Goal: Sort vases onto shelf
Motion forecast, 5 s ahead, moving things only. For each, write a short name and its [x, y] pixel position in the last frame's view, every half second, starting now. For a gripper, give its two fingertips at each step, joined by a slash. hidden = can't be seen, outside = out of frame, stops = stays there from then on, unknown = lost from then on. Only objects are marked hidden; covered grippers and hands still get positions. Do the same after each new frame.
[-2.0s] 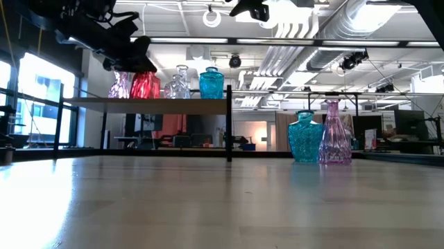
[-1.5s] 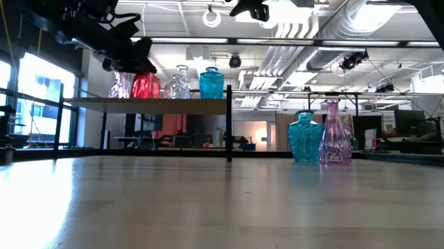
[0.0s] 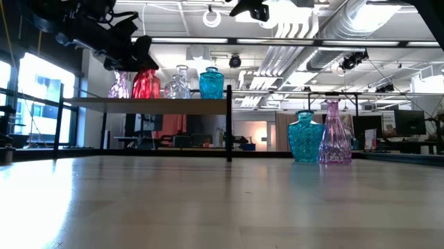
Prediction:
robot's left gripper: [150, 70]/[159, 68] [147, 54]/[156, 51] [155, 27]/[159, 19] [160, 0]/outside outside outside outside outside outside outside outside
robot's right gripper: [227, 2]/[231, 13] [227, 2]/[231, 13] [227, 2]/[231, 13] [227, 2]/[231, 13] outside/[225, 9] [252, 7]/[256, 18] [254, 7]/[257, 18] [269, 10]/[273, 18] outside/[314, 5] [329, 27]/[334, 33] [333, 71]/[340, 75]

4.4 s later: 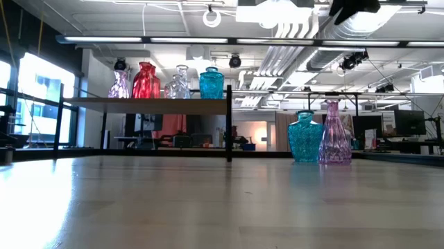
purple glass vase: [334, 135] [334, 135] [334, 135] [335, 135] [335, 135] [336, 133] [317, 104] [303, 70] [266, 48] [223, 28] [201, 27]
robot's right gripper: [329, 18]/[333, 25] [334, 65]/[340, 69] [335, 90]/[343, 94] [330, 101]/[339, 104] [333, 107]/[336, 108] [333, 104]/[333, 104] [317, 72]/[317, 72] [308, 38]/[308, 38] [288, 4]/[288, 4] outside outside

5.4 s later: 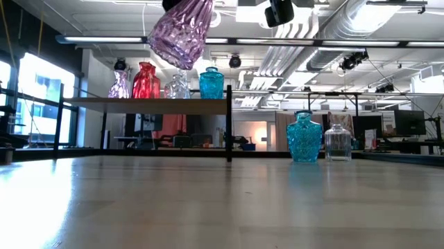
purple glass vase: [185, 26] [183, 25] [182, 24] [182, 23] [183, 25] [182, 25] [168, 21] [142, 24] [118, 32] [99, 45] [91, 55]
robot's left gripper: outside [219, 8]/outside [218, 3]/outside [218, 0]/outside [217, 0]/outside outside outside outside [127, 16]/[130, 13] [111, 25]/[116, 24] [102, 36]/[108, 35]

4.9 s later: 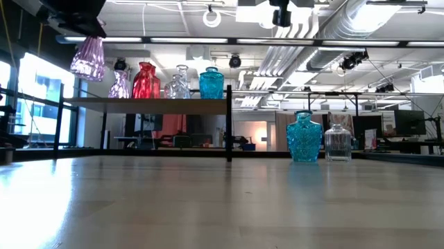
purple glass vase: [90, 55] [96, 59] [102, 66] [107, 67] [105, 56] [98, 47] [97, 50] [106, 62] [108, 75] stops
robot's left gripper: [101, 37]/[106, 36] [104, 41]/[111, 40] [109, 48]/[116, 48] [112, 52]/[118, 52] [118, 41]/[124, 39] [101, 30]/[107, 28] [101, 32]/[107, 31] [110, 45]/[115, 43] [113, 58]/[118, 57] [113, 62]/[118, 61] [112, 65]/[119, 64]

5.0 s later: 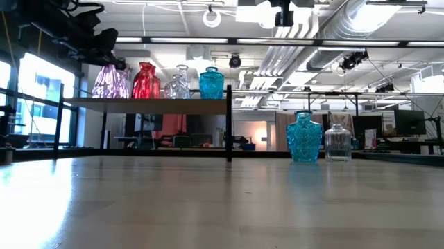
robot's left gripper: [112, 65]/[119, 64] [113, 65]/[122, 62] [115, 56]/[124, 53] [119, 32]/[127, 28] outside outside outside outside outside stops
robot's right gripper: outside outside outside outside outside outside [245, 1]/[247, 11] [246, 15]/[250, 24] [247, 18]/[251, 27] [259, 35]/[263, 42] [289, 67]/[295, 71]

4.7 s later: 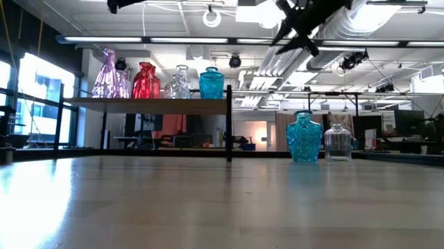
teal glass vase: [305, 136] [305, 136] [305, 136] [304, 136] [303, 136] [302, 136] [289, 108] [274, 68] [250, 37] [226, 18] [220, 27]
robot's right gripper: [268, 46]/[273, 53] [296, 73]/[302, 76] [302, 97]/[310, 99] [303, 113]/[311, 115] [306, 121]/[308, 121] [303, 118]/[304, 118] [290, 90]/[290, 90] [278, 51]/[279, 52] [259, 22]/[260, 22] [240, 3]/[241, 4] [225, 6]/[226, 6]

